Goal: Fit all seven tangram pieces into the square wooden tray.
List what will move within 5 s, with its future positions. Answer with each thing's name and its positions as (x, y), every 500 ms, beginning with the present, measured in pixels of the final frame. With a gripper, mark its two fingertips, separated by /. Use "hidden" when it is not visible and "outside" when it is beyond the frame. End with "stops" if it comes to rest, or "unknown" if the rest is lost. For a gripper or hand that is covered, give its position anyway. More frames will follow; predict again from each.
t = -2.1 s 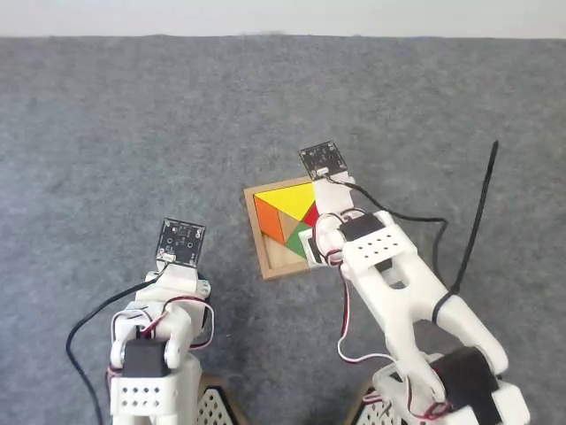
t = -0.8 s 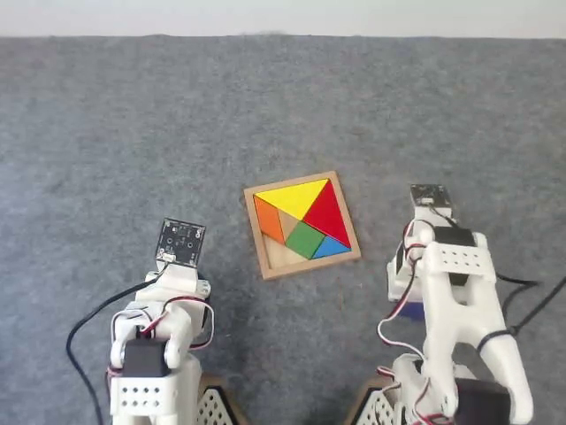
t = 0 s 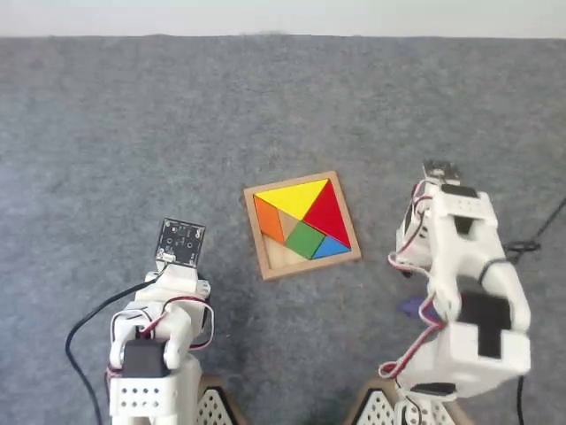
purple triangle piece: (425, 308) (425, 308) (425, 308) (425, 308) (425, 308) (425, 308) (427, 298) (432, 257) hidden hidden hidden
right gripper: (408, 275)/(437, 276) (424, 254)/(444, 255) (399, 319)/(428, 301) (408, 293)/(436, 279) (417, 267)/(444, 257) (407, 294)/(441, 284) (401, 304)/(439, 295) (413, 260)/(444, 253) (416, 268)/(444, 254) (419, 275)/(443, 255) (423, 282)/(443, 256)

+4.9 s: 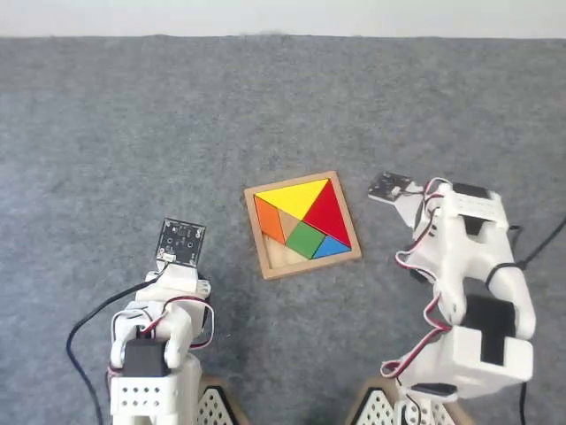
purple triangle piece: hidden (430, 259) hidden hidden hidden (279, 245) (279, 248) (283, 250) stops
right gripper: (422, 282)/(443, 256) (428, 282)/(444, 254) (385, 272)/(403, 246) (330, 258)/(351, 236) (288, 251)/(312, 232) (265, 255)/(291, 238) (264, 259)/(293, 239) (300, 239)/(326, 224) (336, 239)/(356, 230) (326, 256)/(337, 249) (304, 250)/(313, 243)

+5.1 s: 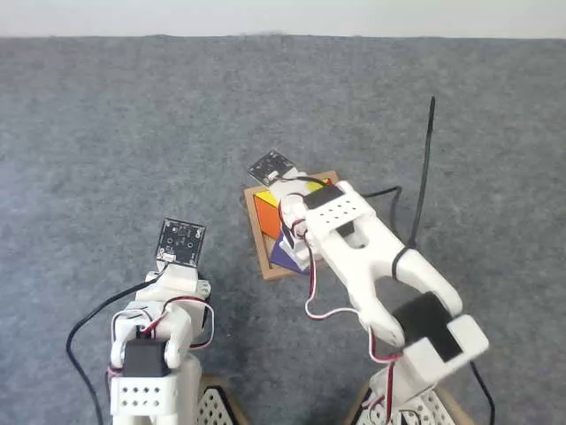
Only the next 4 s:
right gripper: (300, 248)/(309, 242) (289, 245)/(297, 239) (282, 246)/(290, 239) (292, 260)/(300, 253) (295, 265)/(304, 258) (291, 257)/(300, 250) (329, 263)/(338, 257) (374, 280)/(383, 276) (382, 290)/(391, 287)

